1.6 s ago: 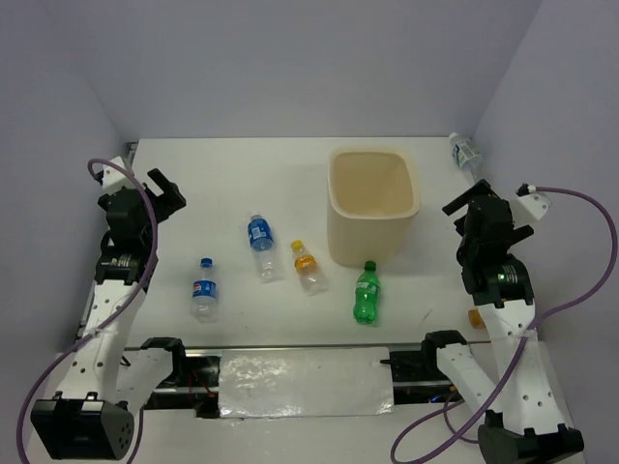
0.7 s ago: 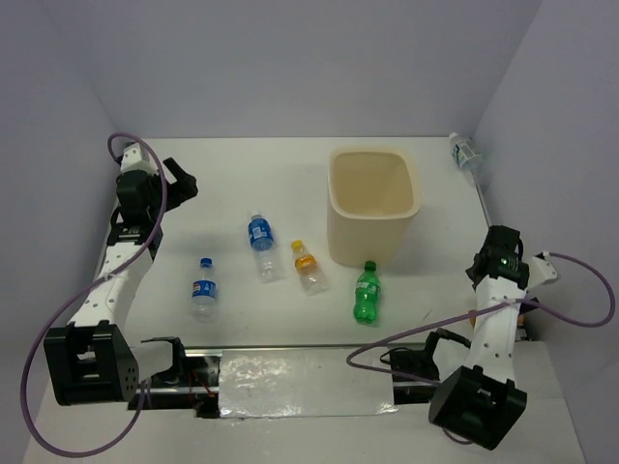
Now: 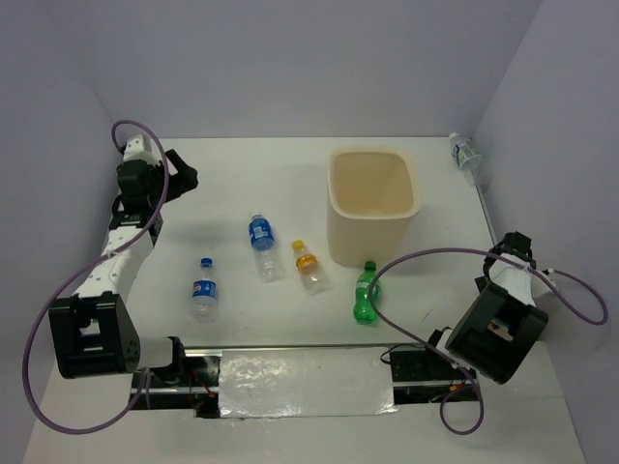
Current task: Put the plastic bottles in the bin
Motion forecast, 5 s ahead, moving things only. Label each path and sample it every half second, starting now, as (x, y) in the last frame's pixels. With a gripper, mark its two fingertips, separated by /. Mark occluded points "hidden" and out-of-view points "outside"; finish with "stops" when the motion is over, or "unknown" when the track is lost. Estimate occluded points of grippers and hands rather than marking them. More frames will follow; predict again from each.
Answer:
orange bottle: (495, 317) (449, 279) (403, 240) (362, 205) hidden hidden hidden hidden hidden hidden hidden
green bottle: (367, 294) (367, 294) (367, 294) (367, 294) (367, 294) (367, 294) (372, 295) (360, 253) (355, 176) (385, 166) (375, 206)
robot's left gripper: (166, 181)/(194, 170) (166, 183)/(193, 171) (171, 195)/(195, 180) (184, 215)/(210, 200) (177, 221)/(203, 205) (173, 224)/(200, 207) (170, 225)/(197, 207) (170, 227)/(196, 209) (165, 231)/(191, 211) (161, 236)/(187, 215) (159, 236)/(185, 215)
robot's right gripper: (486, 300)/(497, 328) (487, 276)/(497, 300) (426, 136)/(454, 144) (372, 155)/(410, 155) (345, 237)/(379, 228) (351, 284)/(385, 286) (357, 300)/(388, 306) (326, 310)/(349, 303) (340, 196)/(366, 191) (367, 167)/(401, 169) (351, 179)/(389, 169)

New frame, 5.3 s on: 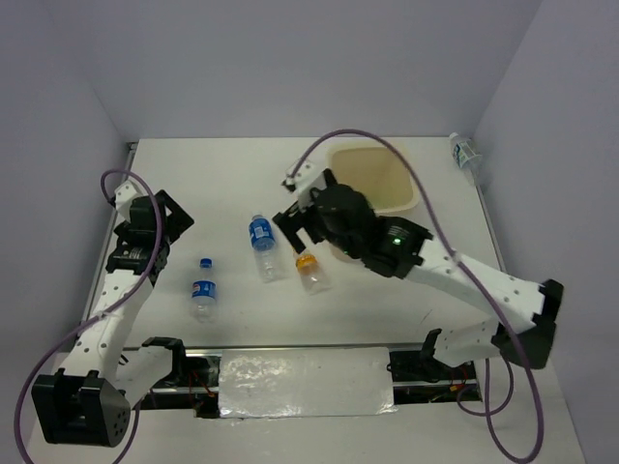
clear bottle with yellow cap and orange label: (309, 268) (309, 268) hidden hidden (353, 151) (355, 181) hidden hidden hidden hidden hidden
clear bottle with blue cap and blue label: (204, 290) (204, 290) (204, 290) (204, 290) (204, 290) (203, 292) (202, 281) (207, 237) (274, 167) (350, 152) (368, 205)
robot's left gripper: (155, 236)/(182, 214) (152, 241)/(179, 219) (156, 242)/(183, 221) (161, 253)/(187, 232) (176, 274)/(201, 255) (188, 287)/(214, 271) (192, 285)/(213, 273) (195, 240)/(214, 227) (277, 143)/(300, 143) (356, 132)/(378, 137) (368, 142)/(395, 154)
robot's right gripper: (286, 225)/(315, 197) (285, 262)/(310, 238) (303, 290)/(327, 270) (302, 279)/(323, 264) (303, 193)/(331, 181) (340, 176)/(376, 175) (412, 175)/(445, 191) (431, 245)/(457, 269) (428, 248)/(453, 271) stops

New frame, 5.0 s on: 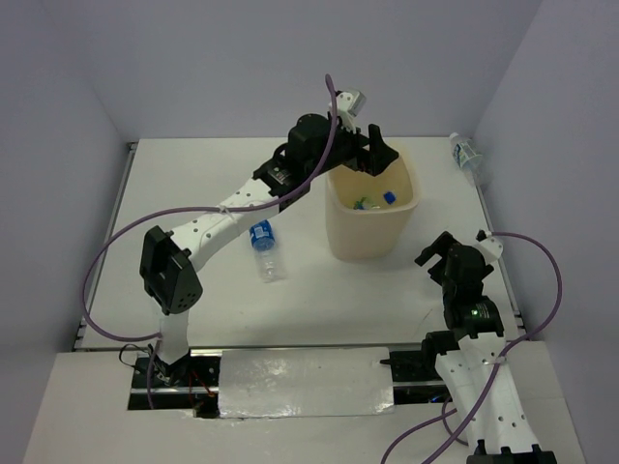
clear bottle with white cap and blue label: (264, 246) (264, 246) (264, 246) (267, 244) (313, 154) (355, 177) (371, 201) stops
robot's left gripper: (370, 141)/(397, 153) (262, 152)/(296, 154) (239, 231)/(269, 227) (259, 240)/(277, 237) (300, 148)/(319, 154) (373, 126)/(390, 145) (376, 137)/(393, 159) (252, 149)/(278, 158) (207, 188)/(237, 187) stops
robot's right gripper: (426, 250)/(453, 271) (426, 250)/(453, 270) (427, 250)/(455, 270) (426, 251)/(455, 270) (427, 249)/(456, 269) (427, 246)/(455, 265) (435, 238)/(462, 260) (459, 179)/(488, 205) (454, 137)/(481, 159) (449, 142)/(479, 154) (445, 149)/(475, 147)

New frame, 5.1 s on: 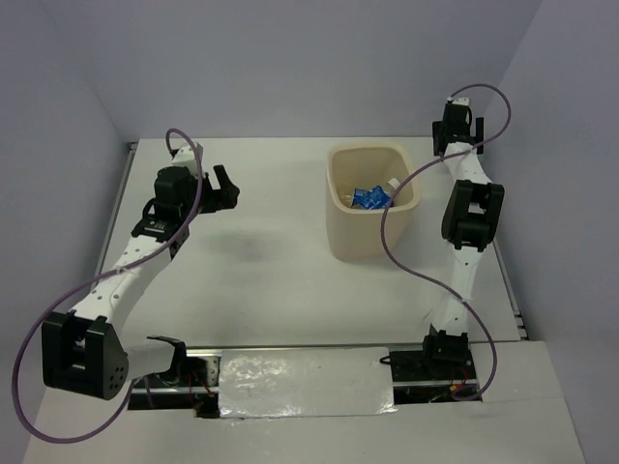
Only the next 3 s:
clear bottle with green and white label: hidden hidden (463, 147) (436, 97) (390, 137) (374, 169) (368, 183)
robot's left gripper: (207, 192)/(237, 189) (208, 192)/(238, 188) (207, 192)/(236, 187) (201, 200)/(231, 196) (197, 210)/(227, 203) (189, 209)/(220, 201) (183, 207)/(215, 198)
robot's right gripper: (449, 150)/(478, 148) (464, 167)/(487, 164) (445, 169)/(461, 170) (431, 100)/(452, 102) (369, 165)/(401, 166) (392, 143)/(428, 149) (437, 210)/(464, 231)

